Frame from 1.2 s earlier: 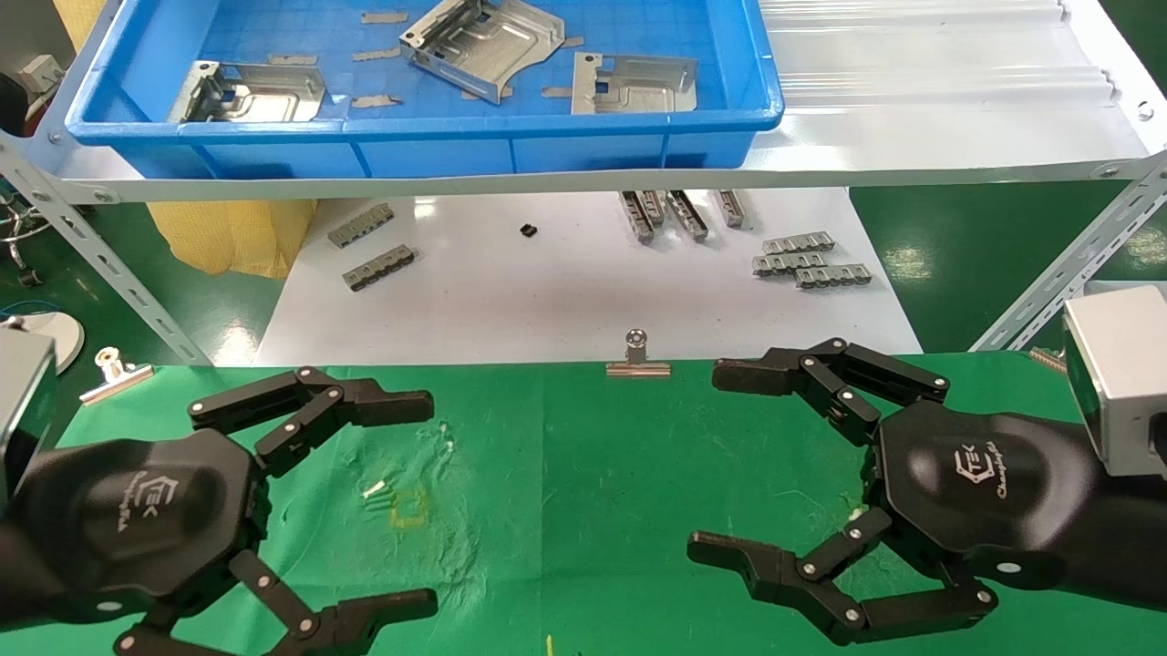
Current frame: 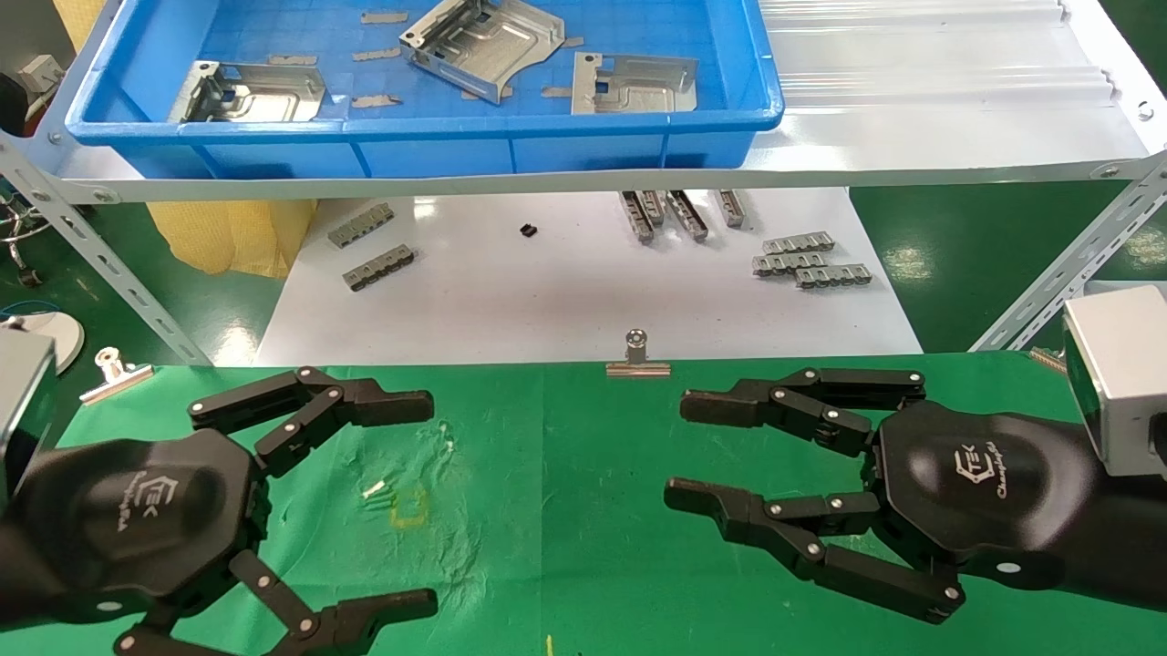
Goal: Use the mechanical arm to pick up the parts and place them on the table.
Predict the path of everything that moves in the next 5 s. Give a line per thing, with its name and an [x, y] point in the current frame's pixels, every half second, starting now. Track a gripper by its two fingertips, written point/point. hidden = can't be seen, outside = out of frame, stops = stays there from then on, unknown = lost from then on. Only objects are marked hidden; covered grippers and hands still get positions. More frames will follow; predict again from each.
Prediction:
stamped metal bracket plate: [483, 44] [483, 44] [483, 44] [483, 44] [483, 44] [483, 44] [482, 44] [480, 27] [476, 37] [448, 215] [392, 521]
robot's left gripper: [431, 577]/[427, 415] [431, 577]/[427, 415] [434, 375]/[410, 241] outside [470, 8]/outside [469, 13]/outside [459, 23]/[430, 4] outside outside [419, 195]/[415, 178] [404, 439]/[404, 426]
robot's right gripper: [679, 499]/[688, 399] [672, 462]/[675, 428] [672, 449]/[672, 440] [672, 449]/[672, 440] [671, 453]/[673, 437] [673, 477]/[679, 415] [686, 518]/[697, 386] [699, 541]/[710, 373] stops

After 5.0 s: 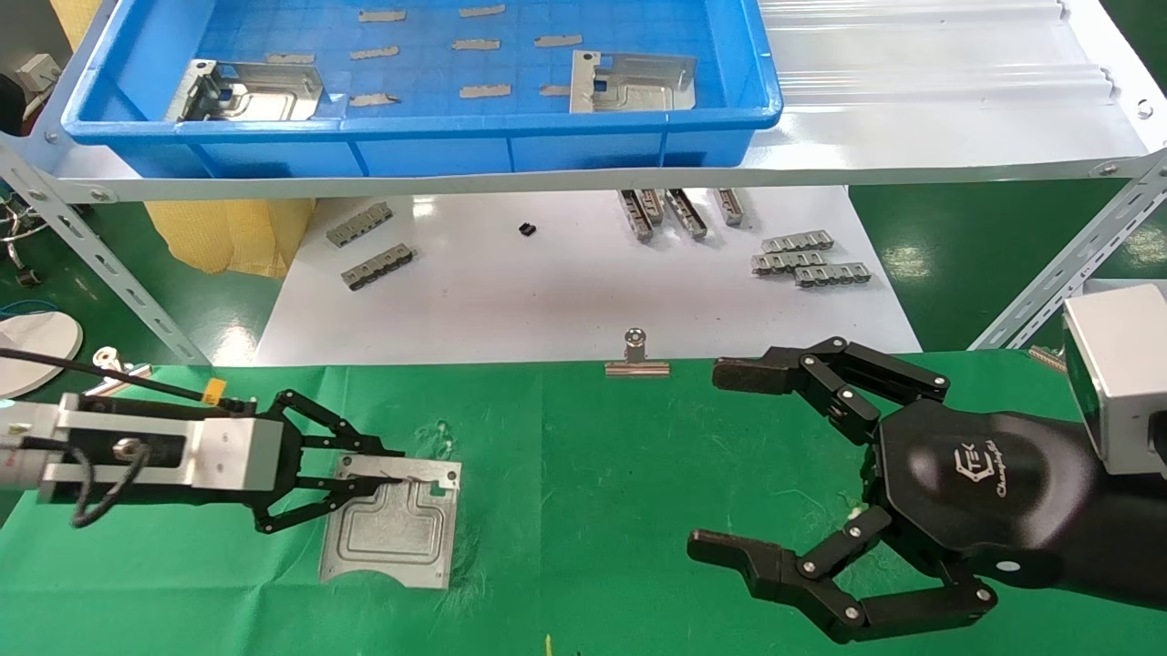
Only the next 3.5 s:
stamped metal bracket plate: [392, 521] [402, 500] stops
robot's left gripper: [404, 439]/[404, 426] [408, 455]/[409, 442] [416, 468]/[415, 437] [412, 480]/[404, 414] [416, 472]/[401, 385] [422, 458]/[403, 362] [426, 470]/[408, 359] [430, 543]/[422, 396]

